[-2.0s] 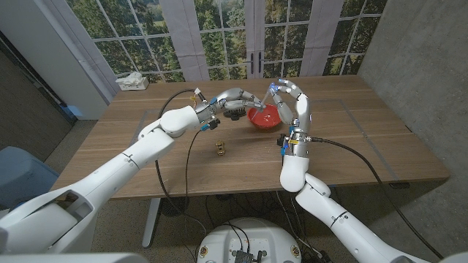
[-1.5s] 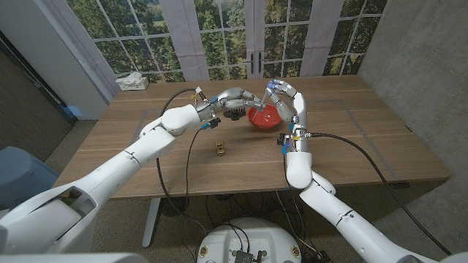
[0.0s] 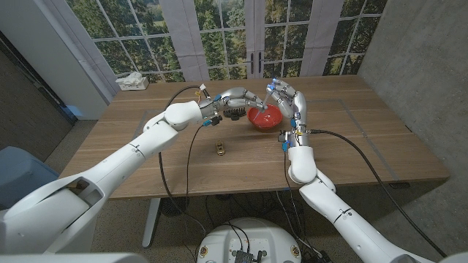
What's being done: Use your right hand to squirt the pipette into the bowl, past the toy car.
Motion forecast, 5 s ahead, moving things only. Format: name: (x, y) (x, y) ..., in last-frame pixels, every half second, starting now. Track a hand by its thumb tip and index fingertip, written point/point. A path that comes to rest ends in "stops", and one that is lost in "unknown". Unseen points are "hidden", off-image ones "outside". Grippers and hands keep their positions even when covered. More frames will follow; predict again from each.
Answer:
clear plastic pipette: (263, 103) (265, 103) (266, 103) (266, 103) (267, 96) (268, 90) (266, 86) (266, 83) (267, 80) stops
left robot hand: (262, 107)/(265, 106) (262, 108)/(266, 105) (260, 105)/(264, 100) (253, 97)/(256, 85) (243, 99)/(244, 88) (233, 100)/(233, 91) (223, 101)/(224, 92) (214, 99)/(214, 91) (206, 97)/(204, 89) (199, 95)/(197, 88) (197, 94)/(194, 87)
right robot hand: (268, 89)/(271, 86) (268, 88)/(272, 86) (269, 87)/(273, 85) (271, 86)/(275, 83) (273, 80)/(276, 78) (275, 74)/(278, 72) (272, 70)/(275, 68) (271, 67)/(274, 65) stops

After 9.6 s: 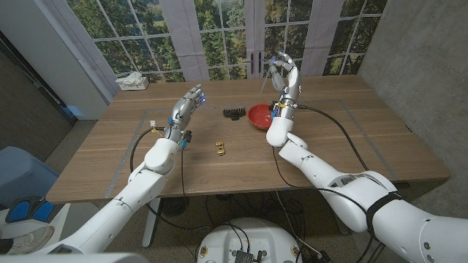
clear plastic pipette: (266, 77) (264, 78) (261, 79) (260, 80) (259, 80) (261, 79) (265, 79) (269, 80) (273, 82) (277, 85) (284, 90)
right robot hand: (271, 62)/(273, 59) (268, 63)/(270, 60) (265, 64)/(267, 61) (263, 64)/(266, 61) (263, 64)/(266, 60) (264, 64)/(267, 60) (267, 64)/(270, 60) (271, 64)/(273, 61) (274, 66)/(276, 63) (278, 68)/(280, 66) (285, 73)/(287, 71)

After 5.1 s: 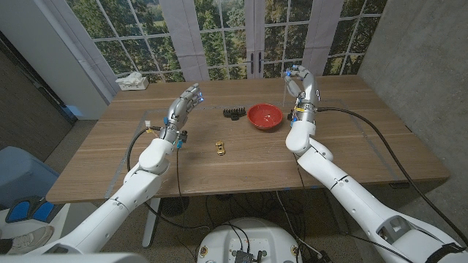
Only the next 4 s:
clear plastic pipette: (285, 91) (294, 97) (301, 107) (305, 113) (305, 116) (302, 116) (305, 120) stops
right robot hand: (287, 75)/(289, 72) (294, 83)/(297, 79) (302, 91)/(304, 88) (306, 100)/(308, 96) (307, 105)/(309, 102) (305, 106)/(308, 102) (303, 107)/(312, 99) (303, 102)/(313, 96) (299, 90)/(306, 90)

